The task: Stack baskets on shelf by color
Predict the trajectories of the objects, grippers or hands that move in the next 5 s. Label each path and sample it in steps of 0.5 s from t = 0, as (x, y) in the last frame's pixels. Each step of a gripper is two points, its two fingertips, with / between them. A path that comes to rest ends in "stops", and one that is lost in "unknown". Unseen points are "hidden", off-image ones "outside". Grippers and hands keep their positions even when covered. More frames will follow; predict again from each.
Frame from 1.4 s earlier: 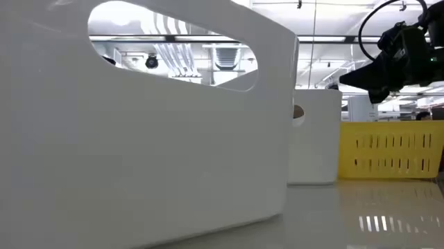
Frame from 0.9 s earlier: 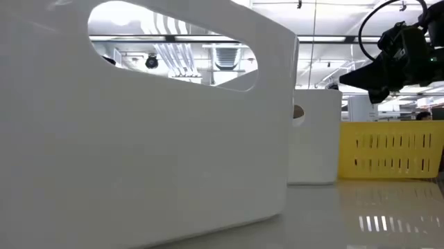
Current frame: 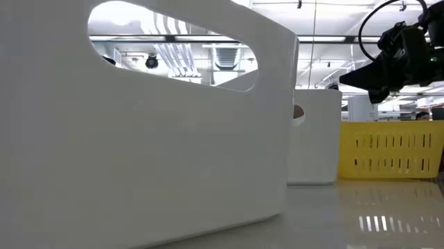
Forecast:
yellow slotted basket: hidden hidden hidden hidden hidden hidden hidden hidden hidden (233, 33) (217, 63)
robot's left gripper: (131, 58)/(131, 58) (131, 58)/(131, 58) (135, 14)/(135, 14) outside (204, 40)/(206, 39) (193, 107)/(211, 102) (194, 109)/(215, 104) (191, 122)/(209, 120) (171, 105)/(171, 105) outside (219, 50)/(219, 50)

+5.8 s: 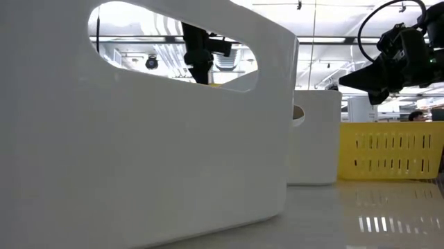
robot's left gripper: (211, 79)/(211, 79) (212, 74)/(212, 74) (211, 42)/(213, 40) outside outside outside outside outside outside (264, 64)/(264, 64) (256, 71)/(256, 71)

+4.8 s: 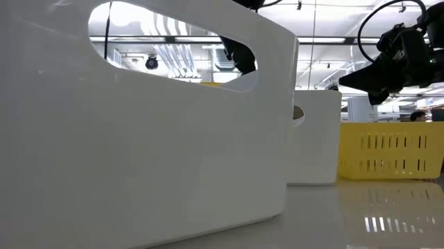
white bin with handle holes: (288, 137) (288, 137) (288, 137) (288, 137) (288, 137) (288, 137) (288, 137) (289, 138) (289, 140) (287, 140) (283, 105)
robot's left gripper: (260, 68)/(260, 68) (250, 72)/(251, 73) (243, 64)/(245, 66) (248, 49)/(251, 51) outside (305, 35)/(319, 21) (296, 59)/(311, 48) (292, 94)/(297, 91) (301, 86)/(302, 85) (291, 42)/(297, 34) (205, 36)/(214, 28)
robot's right gripper: (341, 83)/(341, 83) (341, 83)/(341, 83) (341, 83)/(341, 83) (341, 83)/(341, 83) (341, 82)/(341, 82) (341, 82)/(341, 82) (341, 82)/(341, 82) (341, 78)/(341, 78) (362, 41)/(362, 41) (335, 48)/(327, 55) (304, 95)/(287, 101)

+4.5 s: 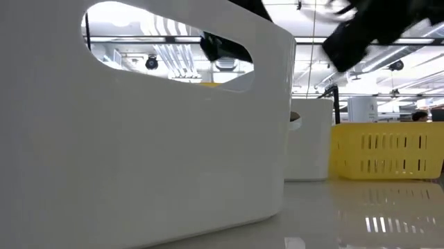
white bin with handle holes: (287, 140) (283, 105) (279, 70) (275, 35) (291, 48) (299, 70) (301, 72) (301, 82) (298, 81) stops
robot's left gripper: (291, 42)/(297, 34) (205, 36)/(214, 28) (201, 60)/(209, 53) (197, 69)/(204, 62) (199, 64)/(208, 57) (202, 59)/(211, 51) (202, 59)/(211, 51) (205, 55)/(214, 46) (208, 44)/(218, 33) (208, 19)/(216, 6) outside
robot's right gripper: (335, 48)/(327, 55) (304, 95)/(287, 101) (280, 109)/(279, 109) outside (307, 8)/(307, 8) (307, 59)/(307, 59) (312, 50)/(312, 50) (306, 74)/(306, 74) (306, 81)/(304, 80) (290, 50)/(291, 50) (304, 35)/(305, 38)

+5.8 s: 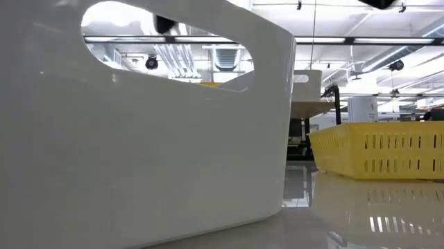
yellow slotted basket: (384, 150) (384, 150) (384, 150) (378, 146) (378, 131) (291, 72) (205, 23) (206, 53) (206, 78) (202, 84) (200, 87)
robot's left gripper: (243, 4)/outside (355, 19)/(368, 1) (374, 94)/(395, 81) (386, 107)/(412, 99) (407, 106)/(411, 104) outside outside (215, 50)/(215, 50) (213, 67)/(213, 67) (210, 64)/(210, 64) (207, 56)/(206, 54)
robot's right gripper: outside outside outside outside outside outside outside (338, 0)/(340, 3) outside outside outside

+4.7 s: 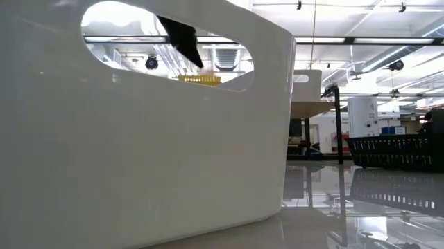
black slotted basket: (401, 152) (401, 152) (401, 152) (401, 152) (401, 152) (390, 124) (363, 54) (266, 25) (242, 56) (242, 74) (243, 86)
robot's left gripper: (207, 51)/(208, 51) (203, 68)/(200, 67) (203, 56)/(201, 57) (213, 29)/(214, 23) (237, 15)/(239, 3) (244, 12)/outside outside (209, 15)/(212, 5) (208, 19)/(211, 10) (209, 17)/(212, 8) (210, 16)/(213, 6)
robot's right gripper: outside outside outside outside outside/(435, 128) outside/(443, 150) (396, 56)/(396, 56) outside (242, 52)/(242, 52) (247, 67)/(247, 67) (252, 69)/(252, 68)

